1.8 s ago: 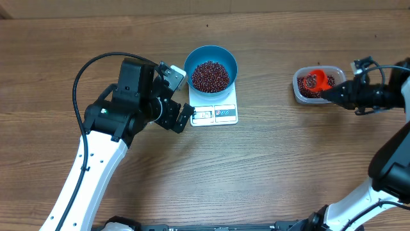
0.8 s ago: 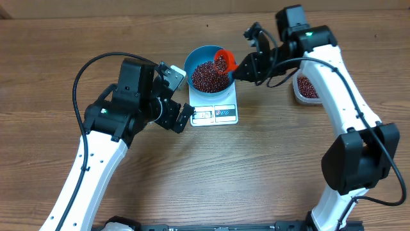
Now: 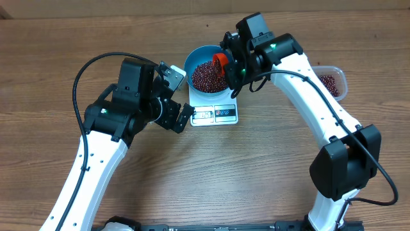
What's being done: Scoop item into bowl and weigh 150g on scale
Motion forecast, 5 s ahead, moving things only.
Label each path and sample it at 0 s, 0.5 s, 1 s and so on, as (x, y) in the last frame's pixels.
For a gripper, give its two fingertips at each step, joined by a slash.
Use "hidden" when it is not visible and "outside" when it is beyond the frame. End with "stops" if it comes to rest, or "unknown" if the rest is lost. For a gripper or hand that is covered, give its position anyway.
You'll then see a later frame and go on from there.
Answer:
red measuring scoop with blue handle: (224, 66) (224, 60) (224, 60) (224, 60) (224, 59) (224, 59) (222, 57) (256, 54) (298, 52) (331, 55) (329, 81)
robot's right gripper: (230, 76)/(230, 76) (230, 72)/(230, 72) (230, 71)/(230, 71) (230, 72)/(230, 72) (233, 70)/(233, 70) (233, 68)/(233, 68) (235, 65)/(235, 65) (232, 66)/(232, 66) (268, 59)/(268, 59) (337, 74)/(337, 74) (326, 92)/(326, 92)

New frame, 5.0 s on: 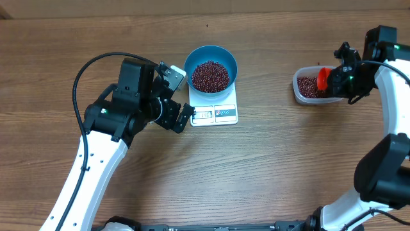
red measuring scoop with blue handle: (329, 81) (318, 85) (314, 88) (319, 85) (316, 79) (261, 65) (242, 64) (226, 64) (223, 64) stops
robot's right gripper: (326, 92)/(326, 92) (317, 98)/(317, 98) (307, 99)/(307, 99) (316, 93)/(316, 93) (315, 89)/(315, 89) (263, 75)/(263, 75) (235, 77)/(235, 77) (233, 74)/(233, 74) stops

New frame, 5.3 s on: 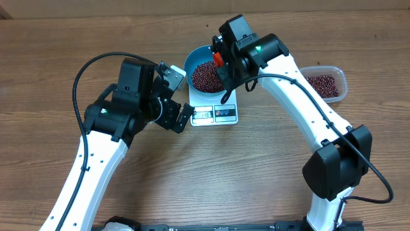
red measuring scoop with blue handle: (222, 62) (221, 63) (222, 65) (224, 66) (224, 66) (224, 65) (224, 65) (224, 64) (230, 61) (259, 44) (316, 58)
robot's right gripper: (231, 75)/(231, 75) (233, 73)/(233, 73) (232, 76)/(232, 76) (232, 76)/(232, 76) (232, 76)/(232, 76) (235, 75)/(235, 75) (236, 74)/(236, 74) (236, 74)/(236, 74) (235, 74)/(235, 74) (269, 59)/(269, 59) (325, 71)/(325, 71)

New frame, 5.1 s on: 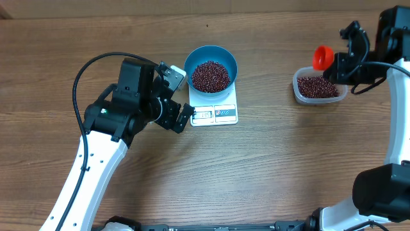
red measuring scoop with blue handle: (327, 61) (324, 75) (320, 83) (314, 87) (311, 87) (318, 82) (302, 72) (252, 69) (237, 68) (231, 66) (226, 64)
robot's right gripper: (325, 77)/(325, 77) (321, 90)/(321, 90) (318, 94)/(318, 94) (312, 97)/(312, 97) (307, 96)/(307, 96) (317, 93)/(317, 93) (308, 80)/(308, 80) (255, 79)/(255, 79) (238, 76)/(238, 76) stops

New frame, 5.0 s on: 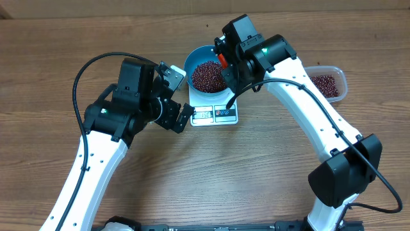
red measuring scoop with blue handle: (226, 64) (254, 52) (301, 40) (339, 54) (330, 76) (319, 89) (315, 92) stops
robot's right gripper: (238, 74)/(238, 74) (252, 63)/(252, 63) (311, 59)/(311, 59) (336, 73)/(336, 73) (322, 87)/(322, 87) (310, 95)/(314, 100) (306, 99)/(319, 112) (307, 106)/(328, 124) (323, 90)/(348, 103) (320, 109)/(353, 112) (320, 102)/(353, 105)

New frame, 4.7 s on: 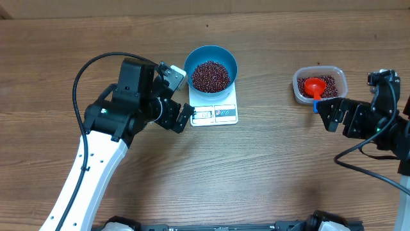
robot's left gripper: (163, 94)/(192, 111) (163, 95)/(192, 111) (163, 95)/(192, 112) (163, 95)/(192, 112) (163, 95)/(192, 112) (163, 95)/(192, 112) (163, 95)/(192, 112) (163, 95)/(192, 112) (163, 95)/(192, 112) (150, 84)/(182, 102) (116, 114)/(153, 124)
robot's right gripper: (319, 108)/(352, 112) (310, 101)/(345, 98) (302, 114)/(341, 106) (295, 124)/(333, 117) (289, 129)/(324, 123) stops

